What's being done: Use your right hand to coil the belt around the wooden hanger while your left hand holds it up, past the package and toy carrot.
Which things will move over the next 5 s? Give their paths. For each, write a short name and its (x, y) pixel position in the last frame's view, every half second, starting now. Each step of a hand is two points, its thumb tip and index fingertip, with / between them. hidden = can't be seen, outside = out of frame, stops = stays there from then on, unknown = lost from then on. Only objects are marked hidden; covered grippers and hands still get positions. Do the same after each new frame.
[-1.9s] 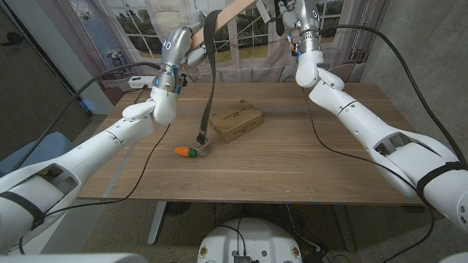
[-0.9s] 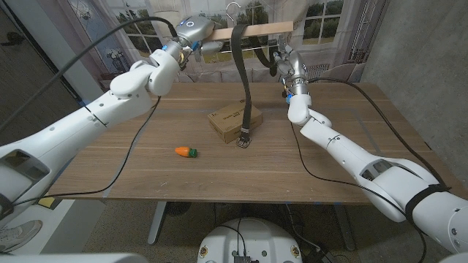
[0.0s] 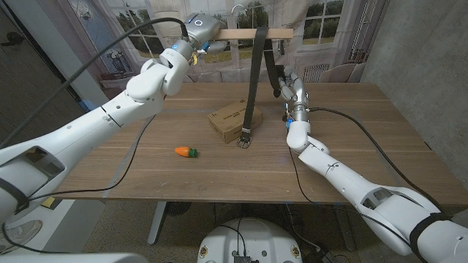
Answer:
wooden clip hanger: (245, 36) (249, 36) (250, 35) (242, 27) (235, 19) (233, 18) (230, 17) (238, 24) (249, 36) (255, 47) (252, 53)
dark belt with buckle: (261, 73) (268, 78) (282, 75) (278, 61) (274, 50) (272, 50) (271, 50) (268, 52) (266, 53) (262, 57) (263, 58)
left robot hand: (228, 44)/(225, 25) (230, 42)/(227, 23) (228, 39)/(226, 20) (224, 39)/(217, 22) (220, 39)/(211, 24) (220, 38)/(210, 26) (220, 38)/(210, 27) (227, 41)/(219, 29) (235, 47)/(229, 33) (239, 55)/(236, 40) (240, 59)/(239, 44)
right robot hand: (281, 80)/(283, 71) (286, 89)/(289, 81) (295, 97)/(299, 90) (304, 86)/(309, 80) (313, 76)/(319, 71) (320, 72)/(327, 66) (327, 67)/(334, 62) (319, 55)/(326, 49) (298, 37)/(302, 30) (282, 21)/(285, 12) (274, 10)/(278, 2)

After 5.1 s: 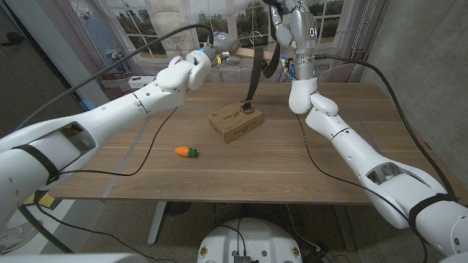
wooden clip hanger: (252, 53) (250, 53) (249, 53) (249, 53) (250, 53) (252, 53) (253, 54) (253, 48) (253, 43) (253, 37) (253, 31)
dark belt with buckle: (263, 58) (263, 58) (262, 58) (262, 58) (261, 56) (258, 56) (256, 56) (256, 55) (256, 55) (256, 54) (258, 49)
left robot hand: (241, 59)/(240, 45) (238, 60)/(238, 44) (236, 61)/(236, 44) (236, 62)/(237, 44) (240, 62)/(242, 43) (237, 64)/(240, 46) (234, 66)/(237, 47) (234, 63)/(235, 44) (233, 60)/(234, 40) (233, 58)/(233, 36) (235, 48)/(233, 30)
right robot hand: (273, 8)/(276, 0) (275, 6)/(278, 0) (278, 5)/(280, 0) (280, 3)/(281, 0) (281, 1)/(282, 0) (276, 5)/(276, 0) (276, 3)/(278, 0) (281, 6)/(282, 0) (285, 8)/(287, 1) (290, 11)/(291, 1) (285, 31)/(286, 24)

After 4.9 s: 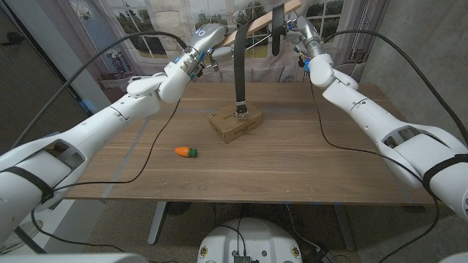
dark belt with buckle: (257, 47) (259, 56) (262, 59) (262, 56) (263, 47) (264, 49) (268, 51) (273, 50) (271, 50) (267, 49) (265, 50)
left robot hand: (234, 48)/(233, 29) (237, 48)/(237, 31) (241, 48)/(239, 32) (239, 42)/(235, 24) (238, 36)/(231, 19) (239, 35)/(231, 19) (240, 36)/(232, 19) (241, 36)/(232, 20) (238, 39)/(232, 25) (237, 43)/(232, 31) (239, 49)/(234, 36)
right robot hand: (286, 27)/(287, 20) (280, 46)/(282, 39) (280, 64)/(284, 57) (282, 71)/(285, 63) (283, 69)/(288, 62) (288, 73)/(293, 67) (297, 75)/(303, 70) (308, 74)/(317, 72) (296, 59)/(306, 59) (277, 44)/(289, 44) (264, 40)/(276, 39)

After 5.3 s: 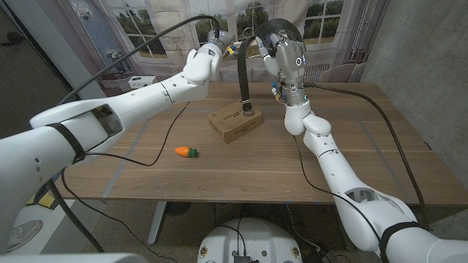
wooden clip hanger: (255, 44) (255, 47) (255, 49) (255, 52) (256, 53) (256, 53) (254, 52) (252, 51) (248, 53) (240, 67) (233, 85)
dark belt with buckle: (263, 51) (262, 57) (261, 62) (262, 66) (265, 68) (267, 68) (266, 66) (265, 64) (260, 65) (252, 77) (244, 91)
left robot hand: (241, 53)/(237, 39) (242, 56)/(241, 42) (243, 59)/(244, 44) (244, 61)/(247, 45) (245, 62)/(248, 45) (246, 62)/(249, 44) (245, 61)/(247, 44) (243, 60)/(244, 43) (239, 62)/(240, 46) (230, 75)/(230, 61) (222, 93)/(224, 81)
right robot hand: (258, 39)/(271, 37) (260, 40)/(269, 35) (261, 41)/(267, 34) (262, 41)/(265, 32) (263, 40)/(263, 29) (267, 38)/(264, 25) (281, 33)/(279, 18) (295, 28)/(293, 10) (304, 24)/(303, 4) (304, 21)/(303, 1) (301, 20)/(299, 1)

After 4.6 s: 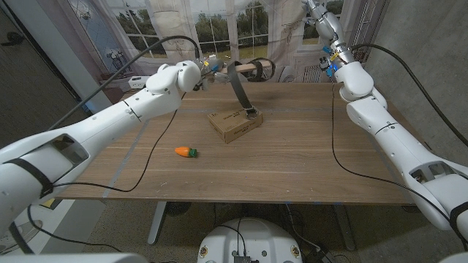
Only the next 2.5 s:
wooden clip hanger: (238, 70) (231, 89) (230, 99) (229, 106) stops
dark belt with buckle: (250, 80) (242, 94) (243, 99) stops
left robot hand: (227, 77)/(227, 64) (221, 96)/(223, 85) (219, 101)/(224, 93) (218, 99)/(225, 96) (221, 92)/(226, 87) (229, 87)/(226, 73)
right robot hand: (303, 20)/(303, 1) (301, 20)/(298, 1) (299, 20)/(297, 1) (297, 20)/(295, 1) (295, 21)/(293, 1) (291, 24)/(289, 3)

